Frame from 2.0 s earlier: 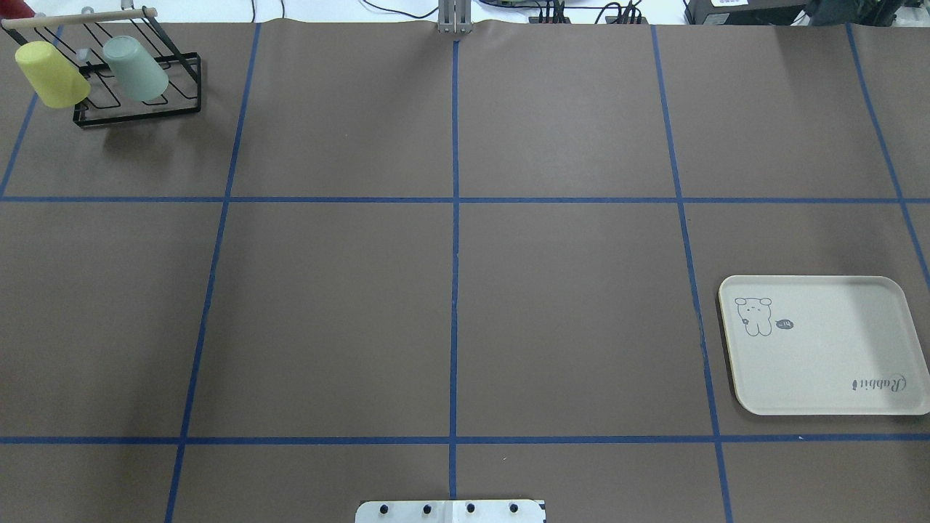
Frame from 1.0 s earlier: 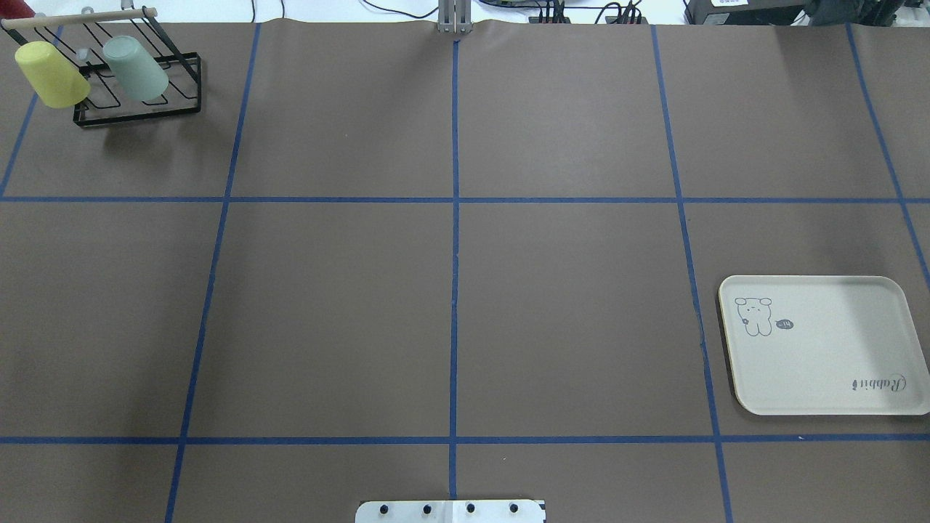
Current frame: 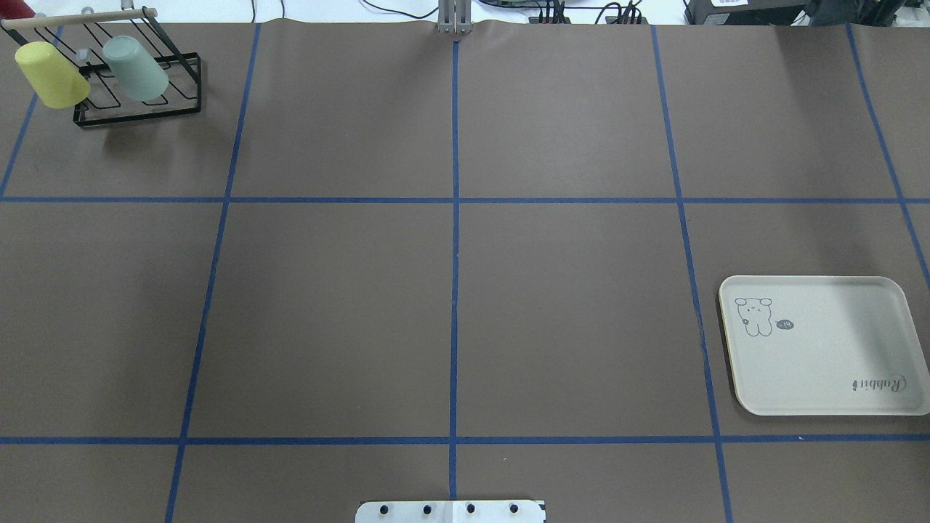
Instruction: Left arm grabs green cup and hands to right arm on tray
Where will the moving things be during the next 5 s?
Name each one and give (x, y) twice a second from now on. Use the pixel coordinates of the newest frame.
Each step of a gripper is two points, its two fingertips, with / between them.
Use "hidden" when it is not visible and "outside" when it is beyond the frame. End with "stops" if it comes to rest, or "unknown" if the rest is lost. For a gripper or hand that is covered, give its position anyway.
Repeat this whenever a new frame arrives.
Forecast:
robot's left gripper: outside outside/(17, 70) (28, 43)/(84, 45) (65, 34)/(122, 39) (92, 45)/(146, 51) (105, 55)/(159, 61) (102, 58)/(156, 64) (105, 59)/(155, 65) (107, 60)/(154, 65) (110, 59)/(152, 64) (106, 47)/(144, 51)
robot's right gripper: outside (855, 144)/(900, 125) (783, 116)/(831, 101) (755, 114)/(804, 100) stops

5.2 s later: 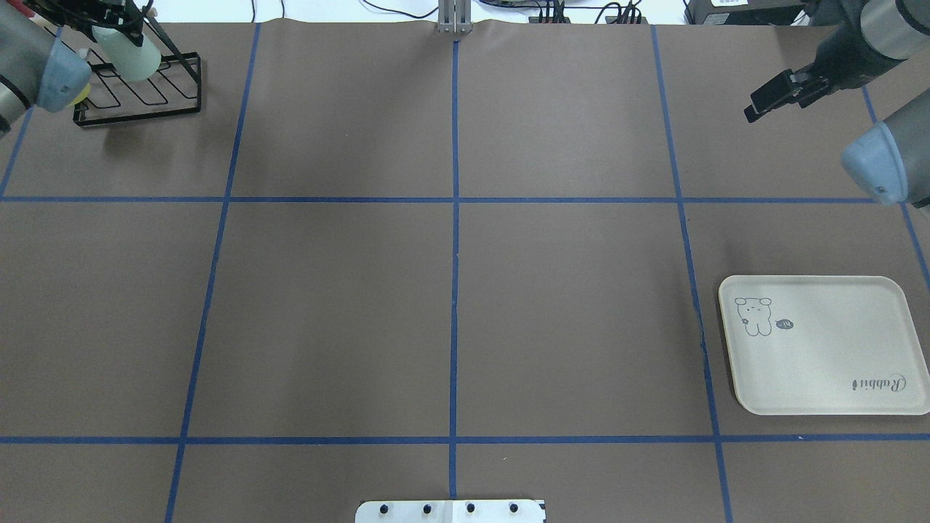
pale green cup: (126, 49) (102, 29) (62, 15) (118, 28) (174, 40) (230, 60) (285, 99) (341, 138) (376, 169) (405, 201) (414, 211)
robot's left gripper: (100, 39)/(138, 43) (67, 15)/(104, 15) (24, 5)/outside (61, 16)/(93, 3) (134, 36)/(159, 12) (211, 68)/(232, 34) (262, 106)/(279, 67) (318, 152)/(334, 107) (363, 195)/(378, 143) (384, 222)/(399, 170) (391, 231)/(406, 177)
robot's right gripper: (750, 117)/(798, 103) (749, 117)/(798, 103) (745, 117)/(794, 104) (709, 116)/(759, 111) (665, 104)/(711, 114) (643, 84)/(681, 108) (617, 78)/(644, 111) (584, 87)/(596, 131) (529, 132)/(524, 183) (493, 160)/(481, 220) (476, 160)/(463, 223)

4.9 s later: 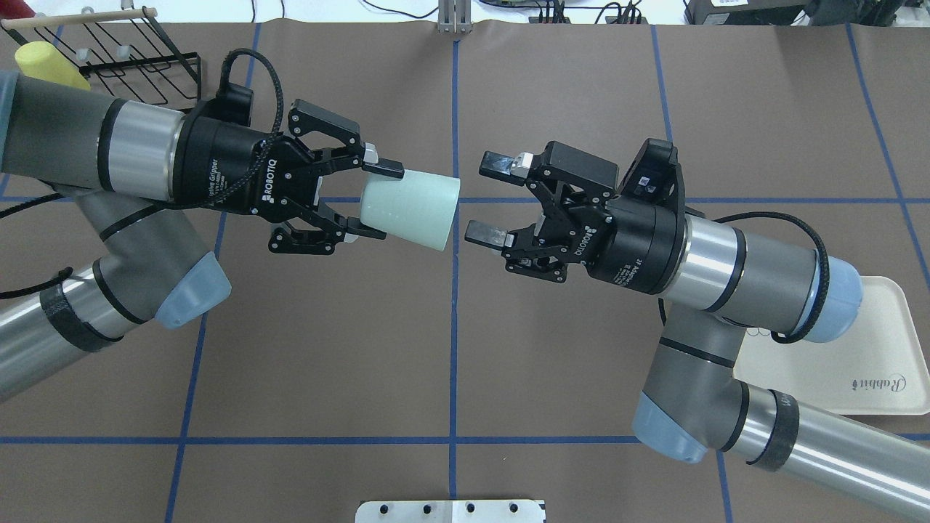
pale green cup: (411, 208) (421, 223) (431, 238) (433, 241) (433, 241) (441, 238) (442, 233) (460, 228) (497, 191) (541, 158) (588, 134)
robot's left gripper: (389, 229)/(404, 175) (399, 245)/(416, 191) (408, 260)/(426, 206) (409, 261)/(427, 206) (409, 261)/(427, 206) (412, 259)/(430, 205) (410, 250)/(430, 171) (407, 243)/(425, 164) (398, 238)/(415, 160) (362, 199)/(376, 122) (289, 179)/(309, 130)
robot's right gripper: (478, 162)/(465, 224) (475, 157)/(461, 220) (474, 161)/(461, 223) (464, 173)/(454, 224) (450, 192)/(447, 210) (450, 196)/(448, 208) (454, 201)/(453, 207) (467, 199)/(466, 205) (508, 169)/(506, 171) (542, 113)/(541, 115) (571, 100)/(571, 102)

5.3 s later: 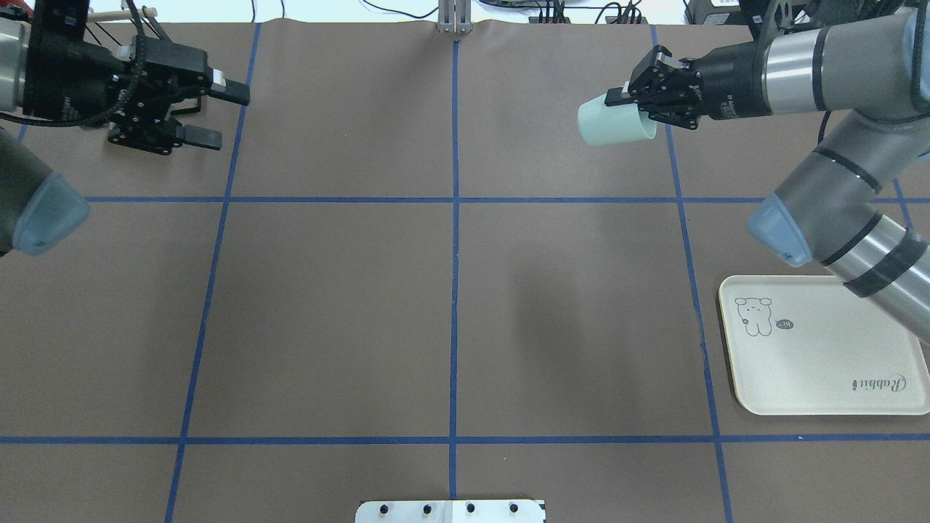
pale green cup: (616, 119) (702, 99) (779, 101) (809, 148) (839, 195) (854, 242) (855, 284) (847, 298) (840, 310) stops
robot's left gripper: (228, 143)/(252, 101) (116, 101)/(145, 77) outside/(24, 84) outside outside outside outside stops
robot's right gripper: (605, 99)/(606, 101) (689, 79)/(690, 80) (760, 90)/(762, 91) (800, 129)/(802, 129) (815, 198)/(817, 197) (847, 257)/(849, 256) (822, 290)/(825, 290) (817, 305)/(819, 305) (820, 310)/(825, 309) (801, 310)/(839, 302) (814, 283)/(871, 271)

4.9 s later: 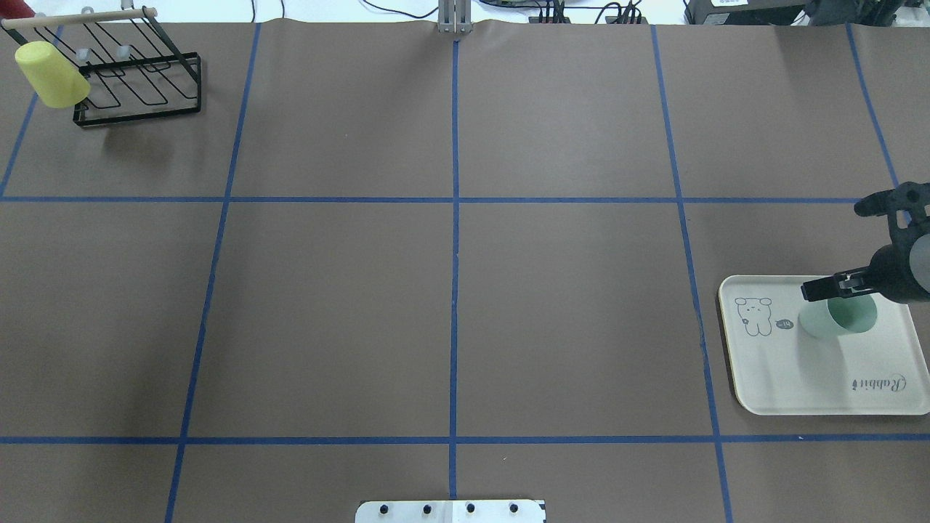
robot's right gripper: (805, 292)/(862, 281) (859, 243)/(918, 223) outside outside outside outside outside outside stops

